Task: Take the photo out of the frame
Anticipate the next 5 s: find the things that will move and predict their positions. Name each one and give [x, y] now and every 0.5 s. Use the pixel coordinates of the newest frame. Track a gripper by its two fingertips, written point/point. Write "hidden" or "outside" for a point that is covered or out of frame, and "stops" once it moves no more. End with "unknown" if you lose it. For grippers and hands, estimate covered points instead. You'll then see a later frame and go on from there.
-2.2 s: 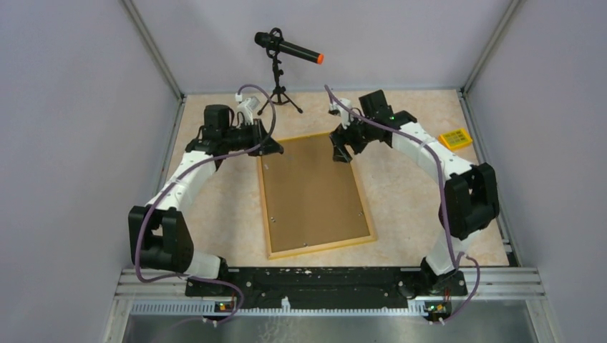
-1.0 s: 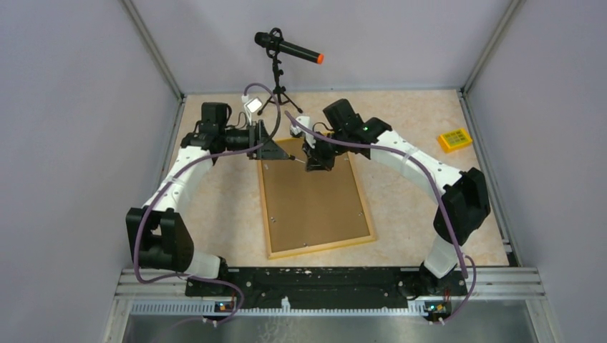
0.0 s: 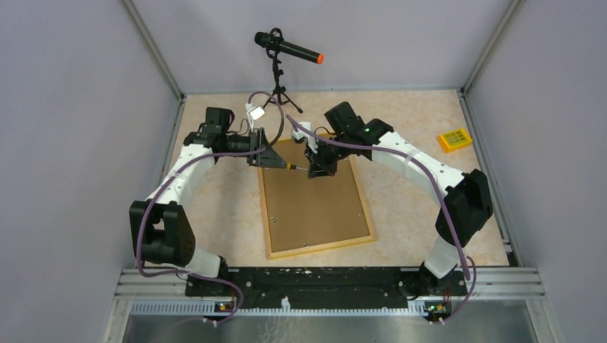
orange-handled screwdriver: [289, 166] [267, 165] [252, 166] [249, 170] [251, 170] [251, 170] [250, 170] [252, 169] [254, 167] [252, 166] [246, 166]
robot's left gripper: [284, 165]/[287, 164] [276, 166]/[277, 166] [247, 170]/[249, 169] [245, 169]/[248, 168] [249, 170]/[252, 169] [254, 167]/[256, 167] [248, 170]/[250, 169] [249, 171]/[251, 170] [255, 168]/[258, 167] [246, 156]/[249, 156] [237, 159]/[240, 158]
robot's right gripper: [308, 176]/[308, 176] [312, 181]/[316, 167] [350, 186]/[360, 178] [354, 186]/[365, 179] [355, 183]/[363, 179] [354, 181]/[361, 178] [354, 181]/[361, 178] [353, 181]/[360, 178] [353, 181]/[358, 179] [358, 179]/[360, 177] [366, 151]/[368, 148]

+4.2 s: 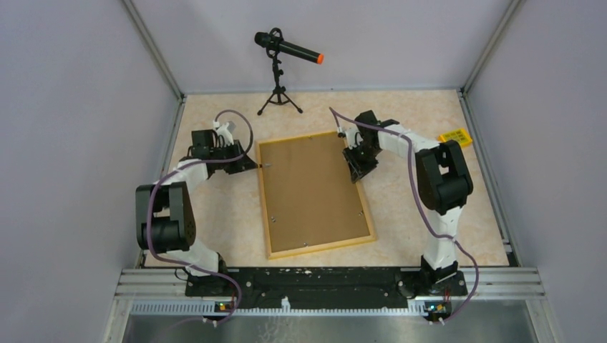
wooden picture frame: [310, 190] [313, 191] [316, 191] [319, 191] [318, 188] [319, 185] [323, 181] stops
orange-handled screwdriver: [256, 166] [249, 166] [243, 166] [238, 166] [238, 165] [242, 163] [253, 160] hidden hidden hidden hidden
robot's left gripper: [254, 166]/[257, 165] [240, 157]/[243, 157] [235, 158]/[238, 158] [237, 168]/[240, 168] [237, 167]/[240, 167] [235, 162]/[238, 161] [246, 159]/[250, 160] [255, 151]/[258, 153] [255, 152]/[256, 156] [262, 155]/[263, 159] [264, 155]/[265, 159]
robot's right gripper: [353, 181]/[358, 178] [367, 167]/[369, 165] [351, 151]/[351, 148] [326, 145]/[325, 138] [377, 156]/[389, 151] [375, 177]/[385, 176] [381, 164]/[386, 163] [378, 155]/[389, 152] [378, 178]/[388, 177] stops

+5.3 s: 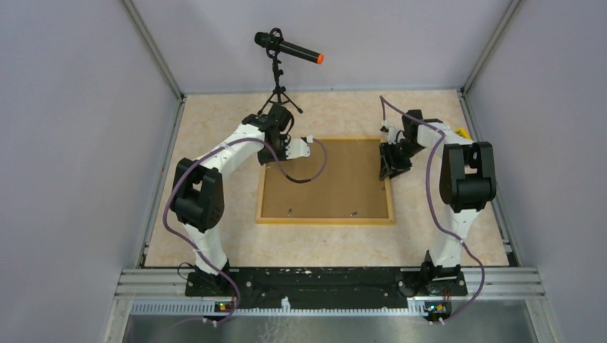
orange-handled screwdriver: hidden hidden hidden hidden hidden [259, 166] [264, 180] [259, 177] [249, 177] stops
robot's left gripper: [265, 159]/[266, 162] [268, 161]/[267, 165] [268, 165]/[268, 169] [261, 162]/[263, 165] [257, 163]/[259, 165] [257, 163]/[259, 166] [258, 174]/[260, 176] [258, 178]/[260, 179] [246, 179]/[247, 181] [244, 185]/[245, 186] [246, 187]/[248, 188]

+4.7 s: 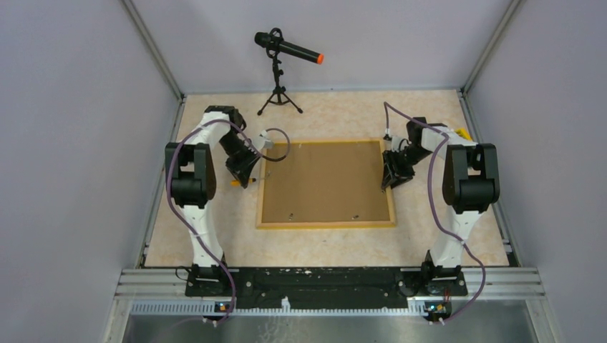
orange-handled screwdriver: [246, 181] [247, 180] [249, 179] [262, 174] [281, 169] [292, 174] [300, 178] [297, 180] [294, 182] [290, 171] [286, 154]
robot's left gripper: [245, 186]/[246, 187] [246, 183]/[248, 184] [246, 183]/[248, 184] [251, 185]/[252, 186] [287, 171]/[289, 172] [305, 179]/[306, 179] [308, 179]/[309, 180] [298, 169]/[299, 170] [298, 184]/[299, 184] [296, 181]/[298, 181] [275, 160]/[278, 157]
robot's right gripper: [382, 188]/[389, 188] [382, 188]/[389, 188] [382, 188]/[389, 188] [383, 187]/[390, 187] [349, 155]/[355, 142] [322, 180]/[323, 164] [321, 179]/[321, 174] [322, 180]/[323, 165] [316, 175]/[315, 155] [312, 176]/[312, 175] [303, 160]/[304, 160]

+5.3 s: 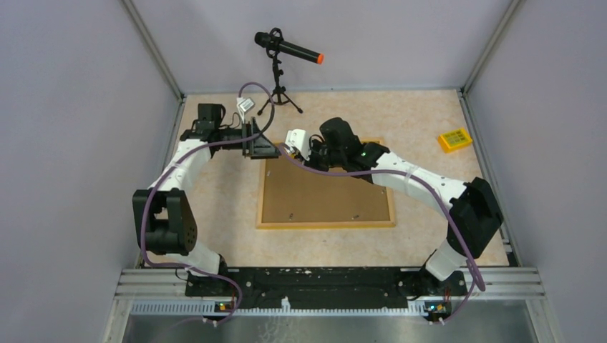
wooden picture frame: [324, 183] [324, 183] [324, 183] [324, 183] [324, 183] [324, 183] [325, 182] [328, 178] [331, 177] [345, 171] [341, 171]
orange-handled screwdriver: [286, 153] [283, 153] [268, 160] [256, 165] [256, 166] [255, 168] [257, 169] [263, 177] [268, 167] [262, 160] [258, 156]
robot's left gripper: [279, 155]/[282, 152] [286, 156]/[288, 155] [279, 155]/[280, 154] [252, 165]/[254, 165] [251, 167]/[253, 167] [254, 166]/[256, 166] [255, 169]/[257, 169] [268, 185]/[270, 184] [268, 171]/[270, 170] [265, 166]/[267, 166] [263, 160]/[265, 159]
robot's right gripper: [303, 162]/[303, 161] [300, 164]/[300, 164] [301, 175]/[305, 158] [342, 227]/[342, 210] [347, 232]/[348, 216] [347, 227]/[348, 214] [347, 224]/[347, 218] [344, 222]/[344, 217] [347, 220]/[347, 217] [392, 203]/[402, 184] [405, 164]/[421, 162]

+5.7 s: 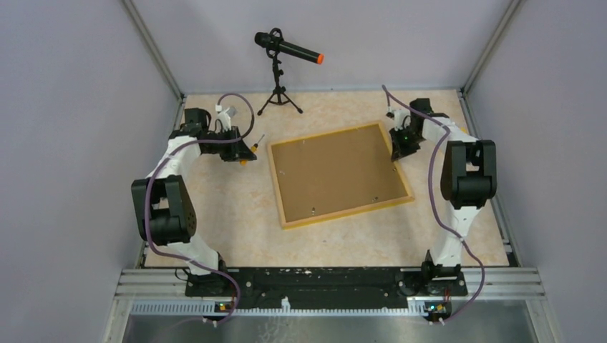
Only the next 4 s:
wooden picture frame: [336, 172] [329, 183] stops
orange-handled screwdriver: [251, 151] [249, 158] [252, 176] [257, 190] [261, 192] [261, 193] [262, 191] [263, 187] [262, 182]
robot's left gripper: [254, 157]/[256, 157] [251, 162]/[253, 162] [251, 182]/[253, 183] [256, 203]/[258, 205] [258, 198]/[260, 200] [257, 200]/[259, 202] [259, 198]/[261, 199] [263, 193]/[265, 195] [261, 187]/[263, 189]
robot's right gripper: [394, 159]/[395, 159] [365, 146]/[365, 145] [353, 135]/[358, 124] [378, 135]/[393, 130] [392, 158]/[404, 160] [385, 156]/[395, 158] [388, 155]/[392, 156] stops

